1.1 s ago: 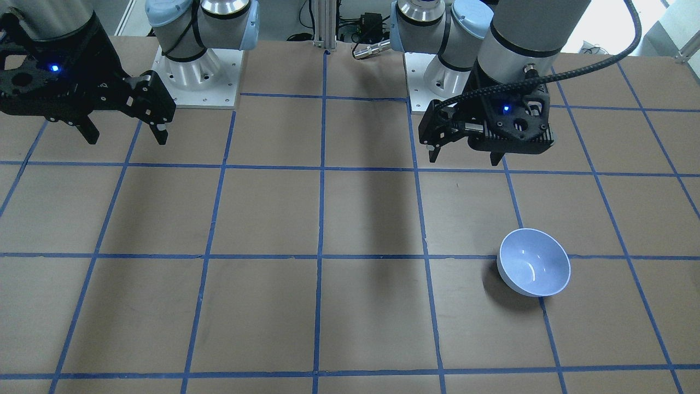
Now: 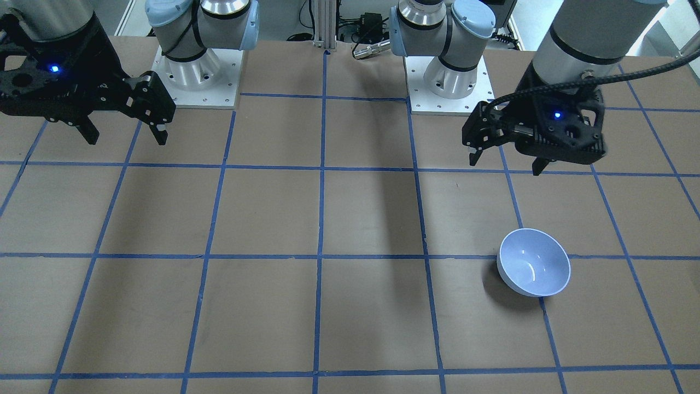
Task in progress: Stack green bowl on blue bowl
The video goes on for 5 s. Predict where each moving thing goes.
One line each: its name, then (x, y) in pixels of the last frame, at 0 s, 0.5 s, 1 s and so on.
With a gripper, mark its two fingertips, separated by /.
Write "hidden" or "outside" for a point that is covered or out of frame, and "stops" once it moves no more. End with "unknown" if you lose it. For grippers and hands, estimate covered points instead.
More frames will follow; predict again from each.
green bowl: hidden hidden hidden hidden hidden hidden hidden hidden hidden (577, 243) (559, 251)
robot's left gripper: (531, 171)/(474, 162) (643, 186)/(587, 164) outside outside outside outside outside outside (663, 222)/(662, 220) (568, 208)/(567, 206) (535, 219)/(534, 218)

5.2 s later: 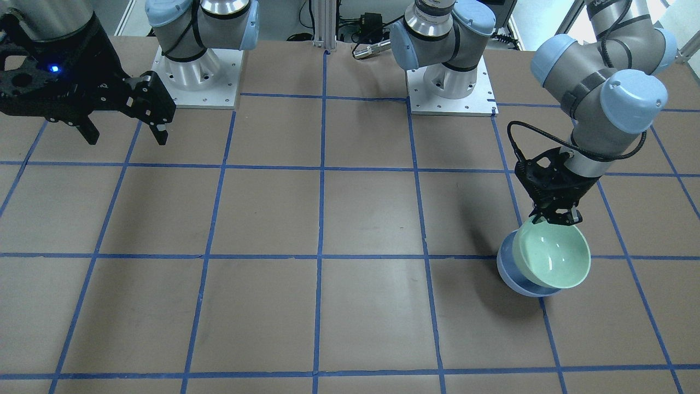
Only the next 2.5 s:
green bowl: (551, 254) (544, 257) (537, 259) stops
robot's left gripper: (534, 221)/(533, 219) (546, 231)/(529, 207) (574, 212)/(539, 177) (553, 173)/(506, 145) (504, 154)/(450, 144) (487, 150)/(433, 149)

